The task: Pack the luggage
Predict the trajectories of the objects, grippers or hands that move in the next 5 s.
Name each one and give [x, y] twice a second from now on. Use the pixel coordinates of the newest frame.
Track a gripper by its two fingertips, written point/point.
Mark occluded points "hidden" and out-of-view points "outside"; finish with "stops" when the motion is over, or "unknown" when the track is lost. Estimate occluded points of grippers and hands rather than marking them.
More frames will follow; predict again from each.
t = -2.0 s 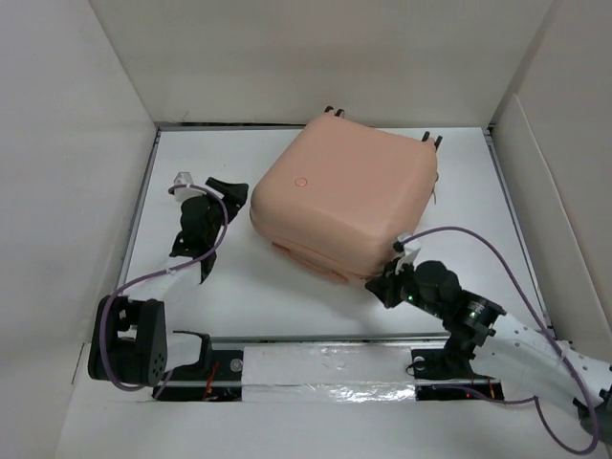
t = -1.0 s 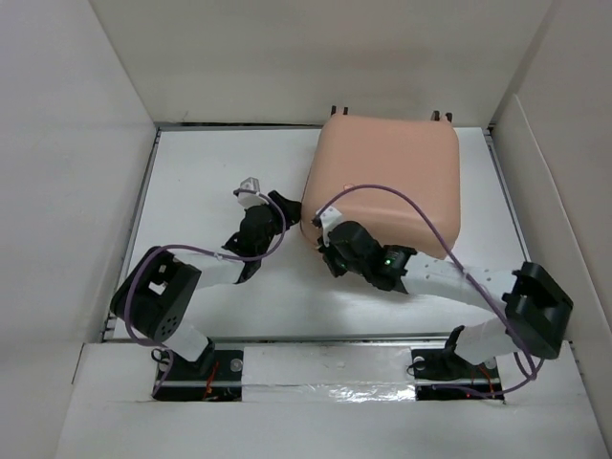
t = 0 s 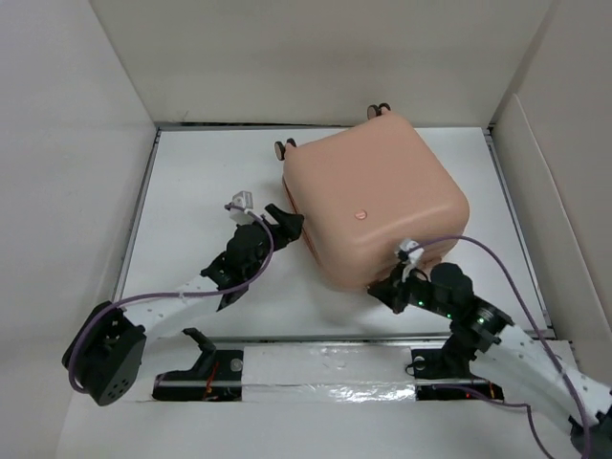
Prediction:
pink hard-shell suitcase: [374, 199] [376, 197] [377, 196] [377, 196] [354, 192] [311, 186] [319, 186] stops
robot's left gripper: [281, 223]/[300, 215] [268, 146]/[291, 130] [285, 151]/[306, 137] [291, 146]/[302, 136] [240, 168]/[248, 156] [209, 187]/[215, 173] [219, 185]/[225, 172] [217, 167]/[225, 154] [221, 180]/[229, 168] [214, 188]/[224, 169] [222, 164]/[223, 163]
robot's right gripper: [367, 287]/[367, 287] [379, 275]/[379, 275] [379, 276]/[379, 276] [378, 275]/[378, 275] [377, 263]/[377, 263] [366, 267]/[366, 267] [369, 264]/[376, 261] [379, 253]/[393, 250] [388, 254]/[396, 253] [382, 254]/[390, 252] [365, 269]/[370, 267]

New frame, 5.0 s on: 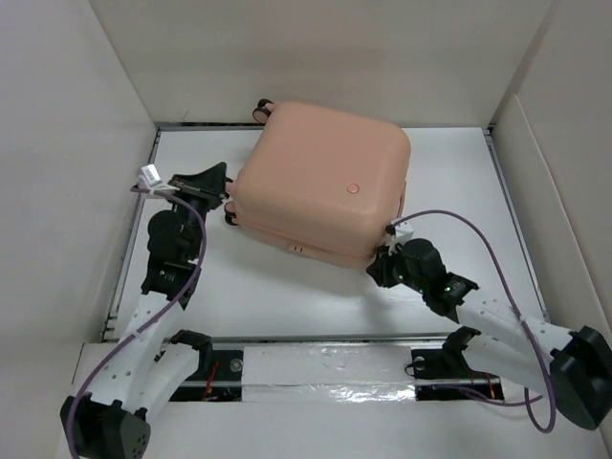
pink hard-shell suitcase: [320, 184] [319, 182] [318, 182] [318, 182] [318, 182] [315, 181] [311, 179] [312, 178] [309, 171] [308, 176] [309, 180]
robot's left gripper: [223, 164]/[224, 163] [321, 277]/[324, 277] [317, 265]/[319, 265] [321, 262]/[323, 262] [322, 263]/[324, 263] [322, 265]/[324, 265] [327, 257]/[329, 257] [331, 243]/[333, 244] [330, 244]/[333, 245] [251, 213]/[271, 204] [191, 192]/[204, 169]
robot's right gripper: [365, 269]/[370, 267] [359, 261]/[367, 258] [397, 240]/[402, 239] [388, 238]/[393, 236] [383, 241]/[396, 235] [380, 238]/[382, 236] [376, 236]/[376, 236] [363, 256]/[363, 256] [330, 256]/[330, 256] [310, 268]/[310, 268] [312, 270]/[312, 270]

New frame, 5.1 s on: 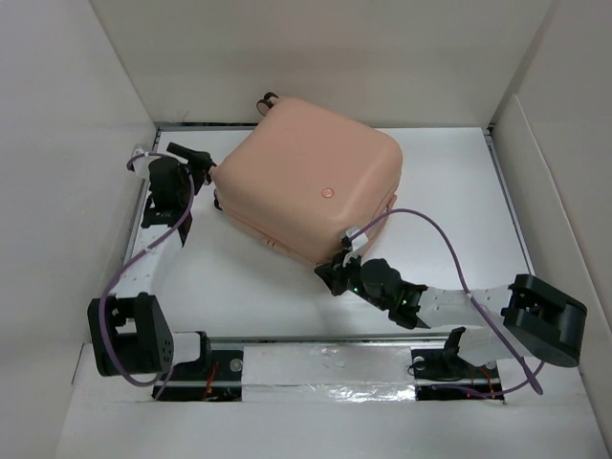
pink hard-shell suitcase: [309, 181] [309, 181] [311, 181] [339, 186] [370, 193] [374, 192] [400, 193] stops
robot's left gripper: [193, 178]/[206, 154] [203, 176]/[216, 155] [211, 166]/[218, 152] [246, 194]/[253, 181] [285, 217]/[297, 209] [299, 233]/[312, 226] [287, 204]/[311, 197] [277, 153]/[300, 151] [286, 137]/[311, 152] [295, 157]/[312, 170] [297, 149]/[315, 163]
robot's right gripper: [313, 270]/[313, 270] [314, 270]/[314, 270] [321, 267]/[321, 267] [355, 259]/[355, 259] [305, 267]/[305, 267] [316, 271]/[316, 271] [365, 278]/[365, 278] stops

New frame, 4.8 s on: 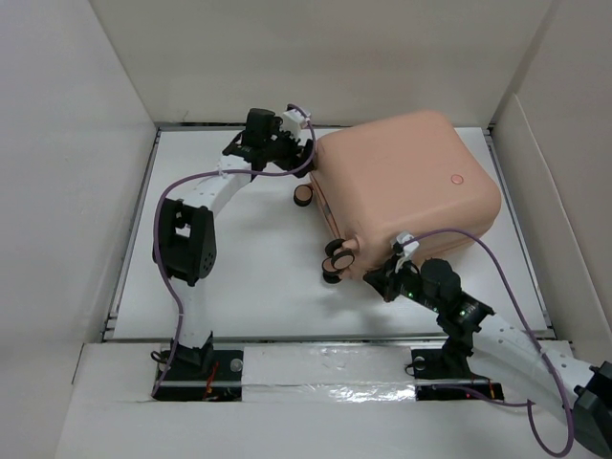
pink hard-shell suitcase: [401, 193] [403, 192] [384, 185] [334, 175] [331, 174] [335, 181] [323, 184] [327, 176] stops
robot's left gripper: [293, 152]/[314, 167] [305, 147]/[317, 158] [278, 162]/[295, 168] [250, 205]/[267, 202] [254, 211]/[269, 207] [257, 215]/[271, 212] [246, 227]/[259, 223] [263, 214]/[275, 210] [240, 206]/[265, 193] [348, 219]/[377, 234] [362, 232]/[393, 250]
robot's right gripper: [361, 277]/[361, 277] [363, 275]/[363, 275] [368, 268]/[368, 268] [379, 247]/[379, 247] [376, 244]/[376, 244] [387, 256]/[387, 256] [384, 257]/[384, 257] [392, 231]/[392, 231] [383, 237]/[383, 237] stops

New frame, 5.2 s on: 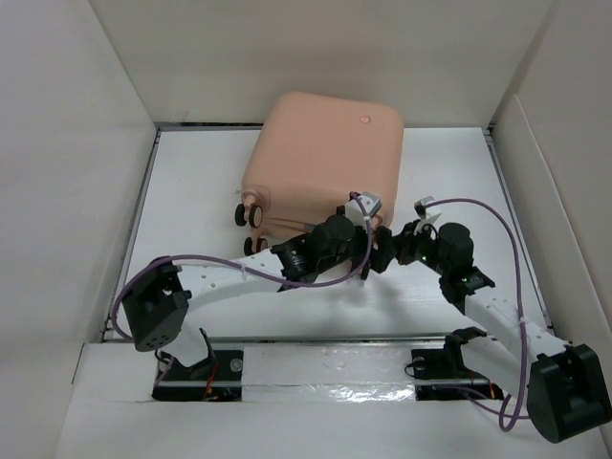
pink hard-shell suitcase: [323, 173] [323, 173] [321, 171] [316, 166] [316, 168] [318, 170] [319, 170] [326, 170] [330, 168] [330, 161] [330, 161]
robot's left gripper: [368, 235]/[396, 251] [370, 239]/[388, 249] [366, 241]/[382, 249] [356, 234]/[370, 239] [267, 208]/[298, 203] [205, 202]/[241, 195] [220, 205]/[247, 205] [234, 202]/[257, 202] [284, 238]/[291, 238] [296, 229]/[299, 229] [246, 216]/[279, 209]
robot's right gripper: [382, 240]/[382, 240] [382, 241]/[382, 241] [365, 250]/[365, 250] [348, 241]/[348, 241] [351, 247]/[351, 247] [349, 249]/[349, 249] [347, 252]/[347, 252] [344, 256]/[355, 249] [362, 237]/[375, 233] [380, 244]/[381, 243] [373, 234]/[386, 231]

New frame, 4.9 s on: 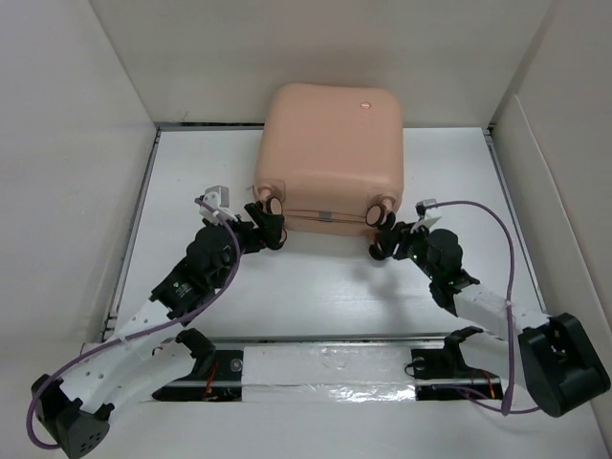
pink hard-shell suitcase: [330, 161] [330, 161] [330, 161] [330, 160] [329, 159] [329, 158] [332, 159] [331, 159] [342, 161] [348, 164] [355, 160]
robot's left gripper: [252, 221]/[282, 216] [241, 211]/[275, 207] [258, 209]/[288, 208] [257, 209]/[286, 208] [259, 209]/[287, 209] [261, 211]/[283, 210] [265, 207]/[284, 203] [331, 202]/[333, 202] [322, 227]/[348, 232] [387, 229]/[408, 236] [408, 219]/[432, 225]
robot's right gripper: [377, 232]/[389, 230] [374, 228]/[386, 226] [381, 226]/[381, 226] [380, 222]/[392, 219] [378, 223]/[382, 222] [374, 225]/[374, 225] [366, 232]/[366, 232] [333, 241]/[333, 241] [371, 238]/[371, 238] [388, 245]/[388, 245] [383, 233]/[383, 233]

